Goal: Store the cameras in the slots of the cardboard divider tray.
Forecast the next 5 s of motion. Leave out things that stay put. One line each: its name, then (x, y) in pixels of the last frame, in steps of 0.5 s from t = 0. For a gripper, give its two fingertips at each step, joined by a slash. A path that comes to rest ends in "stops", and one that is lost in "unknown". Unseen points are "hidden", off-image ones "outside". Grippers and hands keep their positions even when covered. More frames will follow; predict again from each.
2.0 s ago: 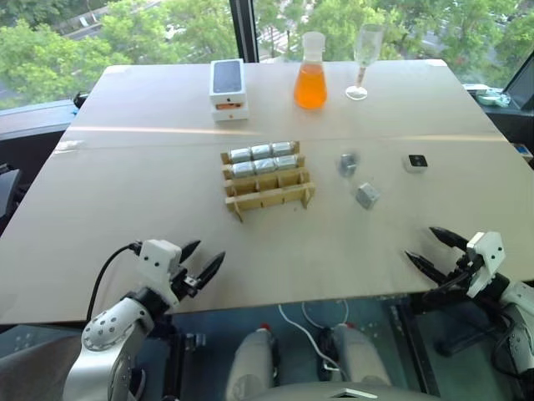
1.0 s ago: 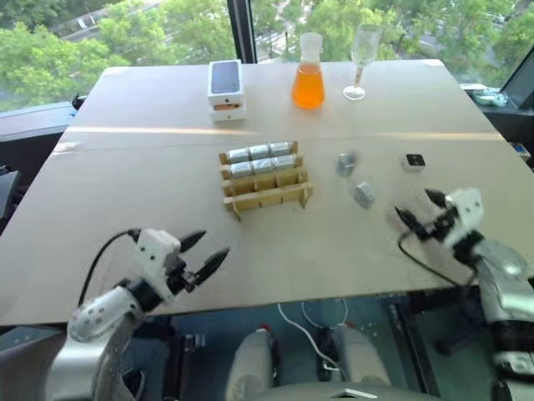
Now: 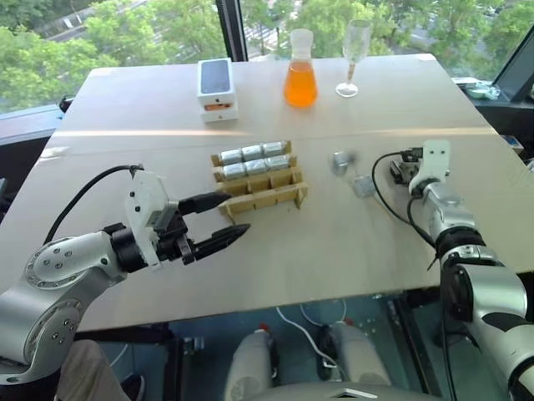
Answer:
small silver camera with black face: (406, 166) (360, 172) (314, 178) (270, 188) (257, 184) (245, 181) (241, 178) (242, 181) stops
left gripper: (232, 195)/(250, 225) (236, 185)/(252, 212) (241, 175)/(254, 200) (252, 170)/(260, 194) (245, 169)/(256, 189) (238, 168)/(251, 185) (236, 166)/(253, 181) (238, 170)/(253, 185) (239, 175)/(255, 189) (247, 171)/(251, 200) (248, 170)/(260, 201)
right gripper: (415, 162)/(394, 165) (364, 164)/(355, 175) (313, 166)/(317, 185) (264, 174)/(279, 195) (288, 188)/(292, 215) (313, 202)/(305, 235) (329, 216)/(313, 250) (336, 220)/(317, 253) (342, 221)/(320, 252) (343, 216)/(320, 248) (356, 202)/(335, 223)

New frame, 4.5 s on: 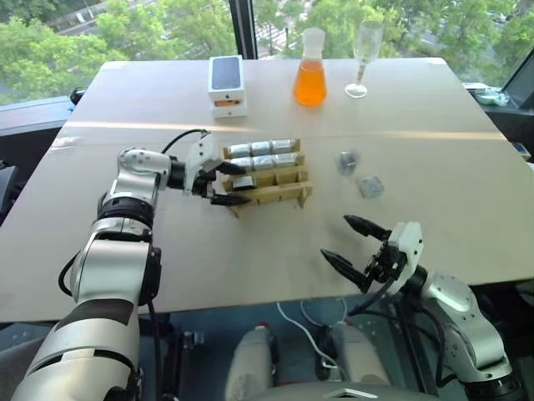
small silver wrapped camera: (371, 186) (369, 187) (367, 187) (328, 188) (291, 207) (285, 214) (280, 204) (264, 175) (262, 175) stops
left gripper: (247, 171)/(251, 200) (248, 170)/(260, 201) (249, 169)/(269, 203) (271, 168)/(286, 202) (291, 184)/(293, 217) (288, 198)/(288, 219) (280, 192)/(284, 209) (263, 163)/(270, 180) stops
right gripper: (343, 216)/(320, 248) (356, 202)/(335, 223) (369, 188)/(351, 199) (329, 176)/(321, 198) (284, 194)/(294, 217) (273, 201)/(287, 223) (288, 191)/(288, 228) (346, 215)/(325, 245) stops

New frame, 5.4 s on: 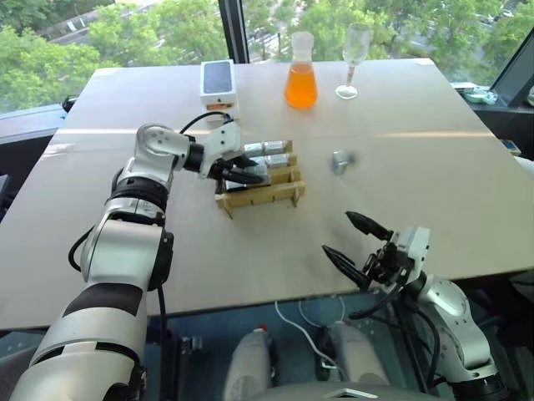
small silver camera with black face: (236, 184) (235, 182) (232, 180) (225, 180) (225, 180) (225, 180) (225, 180) (227, 180) (228, 180) (224, 181) (221, 182)
small silver wrapped camera: (258, 174) (256, 171) (253, 169) (248, 172) (248, 174) (248, 176) (248, 177) (250, 177) (251, 177) (247, 178) (244, 179)
small silver wrapped camera: (339, 162) (339, 162) (339, 162) (339, 162) (339, 162) (339, 162) (337, 162) (340, 162) (345, 161) (300, 166) (265, 175)
cardboard divider tray: (259, 176) (258, 175) (255, 172) (251, 174) (251, 174) (251, 174) (249, 174) (251, 173) (252, 173) (248, 174) (245, 175)
left gripper: (259, 164)/(264, 180) (256, 161)/(262, 178) (252, 159)/(259, 175) (246, 160)/(254, 176) (247, 163)/(254, 179) (250, 157)/(257, 181) (236, 135)/(247, 166) (203, 171)/(229, 200) (199, 195)/(231, 224) (197, 201)/(229, 229) (193, 208)/(226, 234)
right gripper: (345, 211)/(321, 245) (345, 211)/(323, 245) (346, 211)/(323, 243) (347, 210)/(324, 242) (349, 207)/(325, 239) (349, 206)/(325, 239) (363, 184)/(335, 205) (353, 165)/(331, 176) (354, 156)/(339, 160) (304, 159)/(295, 172) (265, 166)/(262, 185)

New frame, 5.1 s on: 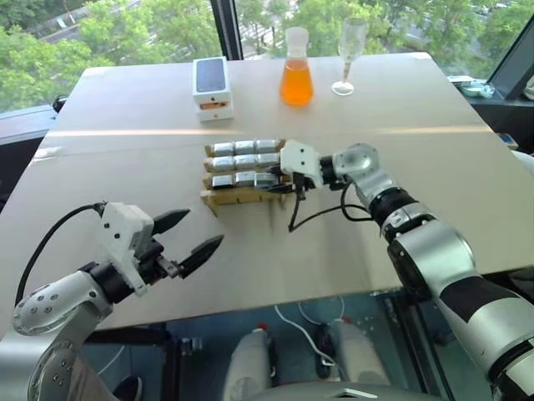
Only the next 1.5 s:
right gripper: (266, 170)/(264, 189) (268, 171)/(264, 185) (270, 171)/(263, 192) (283, 147)/(279, 179)

